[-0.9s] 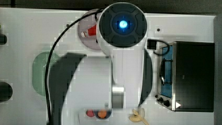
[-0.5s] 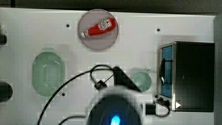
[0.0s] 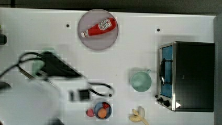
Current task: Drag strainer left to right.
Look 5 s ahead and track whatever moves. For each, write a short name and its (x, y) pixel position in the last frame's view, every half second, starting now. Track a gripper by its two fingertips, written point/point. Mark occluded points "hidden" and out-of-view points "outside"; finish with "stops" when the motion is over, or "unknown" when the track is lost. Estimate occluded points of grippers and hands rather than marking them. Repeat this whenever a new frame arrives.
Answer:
green oval strainer: (49, 74) (49, 74) (49, 74) (49, 74) (51, 74) (59, 75) (71, 74) (90, 73) (105, 74) (115, 75) (121, 76)
gripper: (82, 87)/(60, 70) (49, 91)/(39, 77) (48, 87)/(46, 71) (57, 89)/(56, 74) (61, 84)/(61, 70) (70, 84)/(70, 70) (82, 82)/(83, 69) (98, 82)/(99, 68) (115, 81)/(117, 68) (124, 85)/(125, 71) (129, 82)/(129, 68)

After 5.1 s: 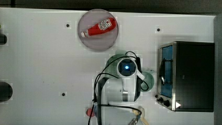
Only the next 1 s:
gripper: (128, 81)/(126, 67) (126, 78)/(120, 62) (124, 90)/(112, 72)

